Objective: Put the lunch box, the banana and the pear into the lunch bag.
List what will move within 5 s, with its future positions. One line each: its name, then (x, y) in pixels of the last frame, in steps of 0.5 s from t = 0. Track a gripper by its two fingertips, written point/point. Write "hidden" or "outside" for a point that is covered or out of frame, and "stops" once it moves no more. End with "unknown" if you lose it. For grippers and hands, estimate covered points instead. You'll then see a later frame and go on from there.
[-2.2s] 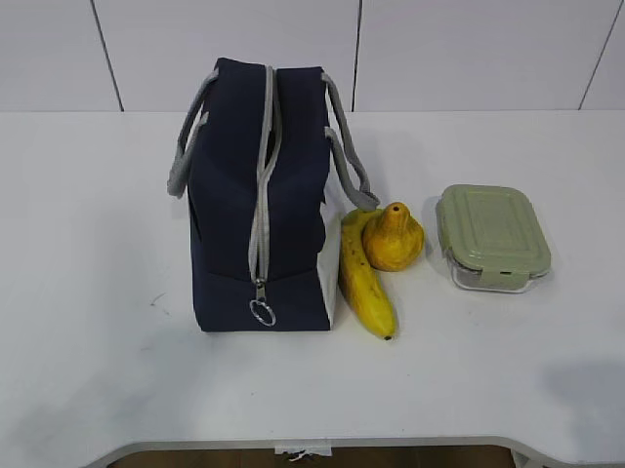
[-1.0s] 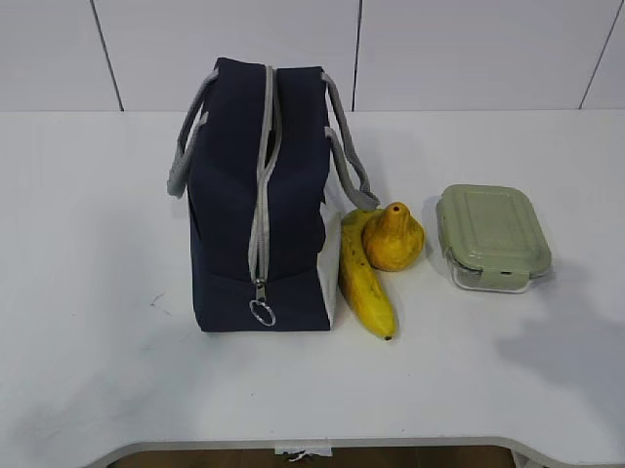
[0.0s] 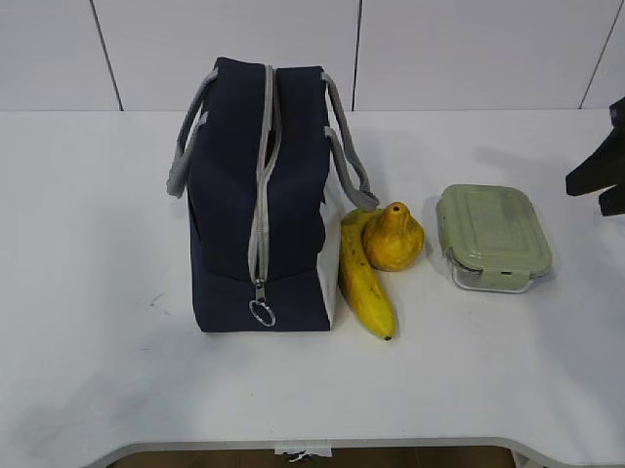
lunch box with green lid: (494, 237) (494, 237) (494, 237) (494, 237) (494, 237) (493, 237) (490, 236) (489, 233) (492, 188) (444, 124) (395, 59)
robot's left gripper: outside outside outside outside outside outside outside outside outside outside outside/(22, 192)
robot's right gripper: (569, 189)/(599, 207) (566, 193)/(587, 215) (550, 192)/(582, 226) (526, 210)/(550, 244) (517, 209)/(537, 242) (508, 214)/(527, 246) (510, 217)/(523, 239) (510, 215)/(522, 238) (523, 168)/(538, 192) (497, 116)/(512, 143) (422, 29)/(438, 61)

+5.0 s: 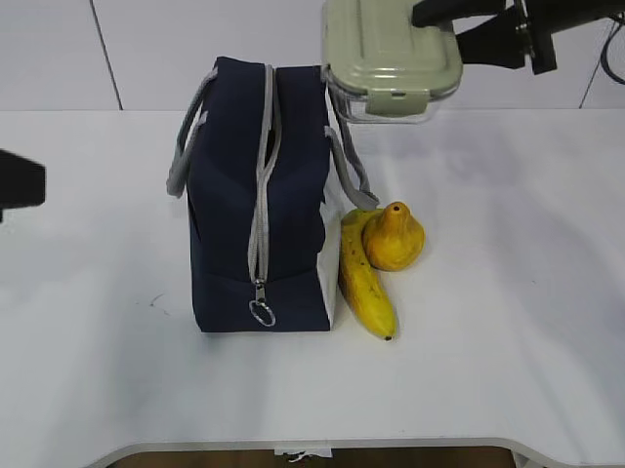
navy lunch bag: (262, 198) (262, 198) (262, 198) (260, 198) (262, 198) (265, 198) (263, 201) (253, 207) (244, 213) stops
lunch box with green lid: (392, 54) (361, 39) (355, 30) (330, 37) (315, 75) (300, 115) (283, 157) (262, 190) (247, 202) (245, 211) (244, 217)
robot's left gripper: (5, 202)/(36, 178) (130, 105)/(161, 79) (219, 126)/(250, 108) (234, 138)/(235, 137) (232, 147)/(233, 147) (225, 146)/(226, 146) (239, 128)/(240, 127) (221, 165)/(221, 165) (217, 170)/(218, 170) (217, 171)/(218, 170) (213, 175)/(214, 175)
robot's right gripper: (417, 23)/(433, 55) (384, 1)/(400, 36) outside/(397, 28) outside/(372, 34) (308, 58)/(329, 89) (336, 111)/(360, 132) (272, 130)/(299, 149) (268, 164)/(293, 178) (247, 177)/(272, 191) (243, 168)/(279, 187) (284, 120)/(324, 129)

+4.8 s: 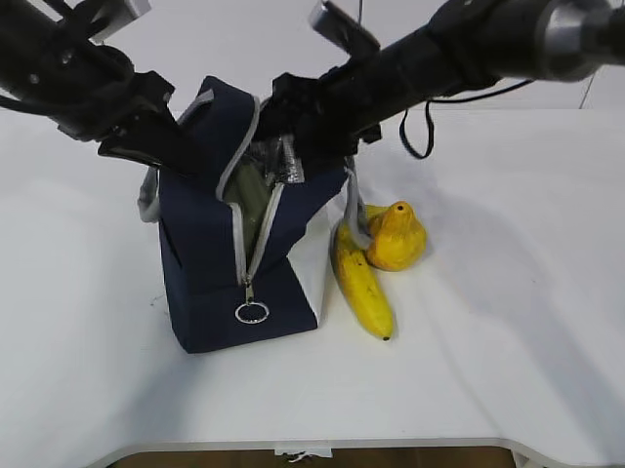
yellow banana: (359, 273) (359, 273) (359, 273) (359, 273) (359, 273) (359, 273) (360, 273) (361, 273) (364, 273) (362, 264) (359, 224)
robot's left gripper: (215, 173)/(216, 173) (210, 179)/(211, 179) (199, 190)/(200, 190) (198, 191)/(199, 191) (198, 191)/(199, 191) (198, 191)/(199, 191) (198, 191)/(199, 191) (197, 192)/(198, 192) stops
robot's right gripper: (259, 134)/(297, 150) (316, 131)/(359, 134) (343, 113)/(391, 117) (392, 187)/(448, 192) (362, 254)/(417, 256) (347, 276)/(398, 278) (337, 292)/(386, 291) (344, 294)/(389, 291) (356, 294)/(380, 293) (356, 287)/(380, 285) (352, 242)/(376, 240)

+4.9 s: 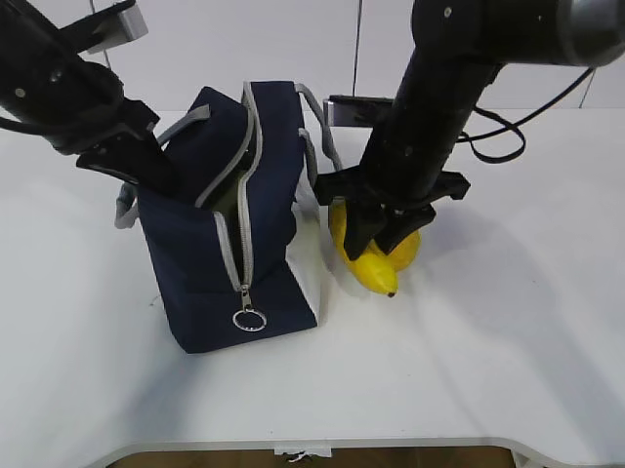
navy lunch bag: (233, 215) (234, 215) (234, 214) (237, 214) (242, 211) (245, 206) (246, 203) (249, 201) (241, 199) (225, 200) (220, 200)
lunch box with green lid: (236, 222) (236, 222) (236, 222) (239, 222) (243, 221) (247, 219) (248, 218) hidden (240, 220) (219, 220) (212, 220)
yellow banana: (355, 237) (381, 156) (421, 112) (465, 56) (372, 51) (254, 78) (244, 140) (254, 179) (241, 192) (226, 186) (221, 183)
robot's left gripper: (194, 194)/(195, 194) (193, 195)/(194, 195) (193, 195)/(194, 195) (200, 190)/(201, 190) (214, 172)/(215, 172) (217, 147)/(218, 146) (216, 137)/(217, 137) (218, 131)/(219, 131) (213, 134)/(214, 134) (177, 142)/(178, 142) (162, 141)/(163, 141)
robot's right gripper: (353, 255)/(376, 253) (373, 172)/(396, 166) (419, 141)/(441, 131) (465, 73)/(490, 60) (375, 66)/(402, 65) (238, 75)/(264, 87) (244, 159)/(267, 166) (247, 172)/(289, 180) (322, 115)/(371, 108) (371, 161)/(420, 147) (368, 212)/(413, 196)

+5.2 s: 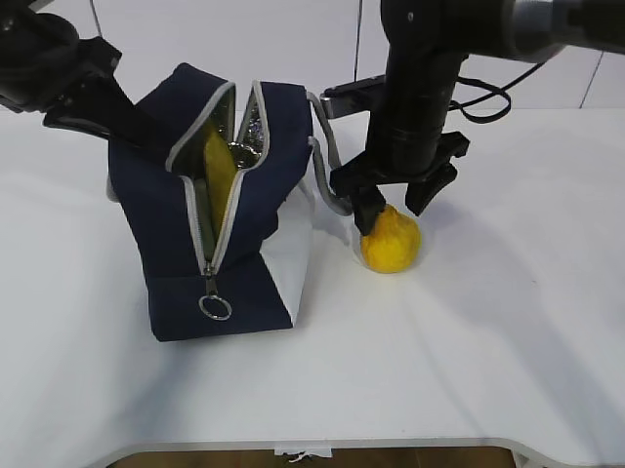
navy lunch bag: (220, 200) (220, 200) (218, 201) (218, 201) (217, 201) (216, 202) (216, 202) (216, 202) (235, 189) (275, 179) (320, 178)
yellow banana: (221, 183) (221, 183) (220, 183) (220, 183) (220, 185) (220, 186) (220, 187) (220, 187) (234, 182) (282, 183) (344, 193)
yellow pear: (391, 240) (388, 235) (403, 179) (362, 97) (312, 111) (264, 151) (235, 175) (237, 175) (252, 181) (295, 189) (350, 192)
robot's left gripper: (162, 142)/(163, 141) (162, 142)/(163, 141) (160, 144)/(161, 144) (159, 145)/(160, 144) (159, 145)/(160, 145) (159, 146)/(160, 146) (156, 148)/(157, 148) (156, 148)/(157, 148) (162, 144)/(162, 144) (286, 104)/(287, 103) (308, 104)/(309, 103)
robot's right gripper: (367, 228)/(411, 212) (375, 229)/(403, 218) (385, 186)/(408, 177) (373, 84)/(400, 78) (256, 99)/(282, 104) (227, 104)/(273, 115) (280, 96)/(330, 96) (278, 142)/(325, 143) (303, 137)/(305, 137) (364, 57)/(365, 57) (373, 94)/(375, 94)

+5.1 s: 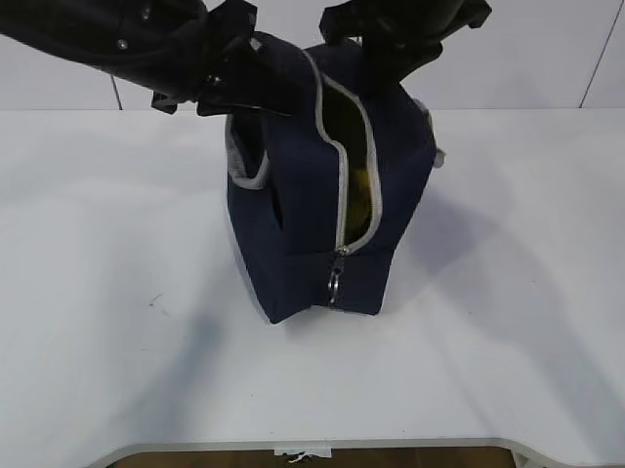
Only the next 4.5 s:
navy lunch bag: (327, 178) (327, 194) (318, 211) stops
robot's left gripper: (309, 104)/(310, 103) (300, 124)/(329, 97) (197, 126)/(226, 97) (93, 158)/(131, 150) (83, 159)/(123, 152) stops
robot's right gripper: (370, 94)/(374, 93) (342, 97)/(383, 93) (367, 22)/(412, 18) (379, 40)/(426, 36) (379, 88)/(424, 75) (355, 162)/(399, 138) (383, 296)/(422, 265) (346, 346)/(380, 314) (327, 359)/(361, 332) (319, 341)/(351, 320)

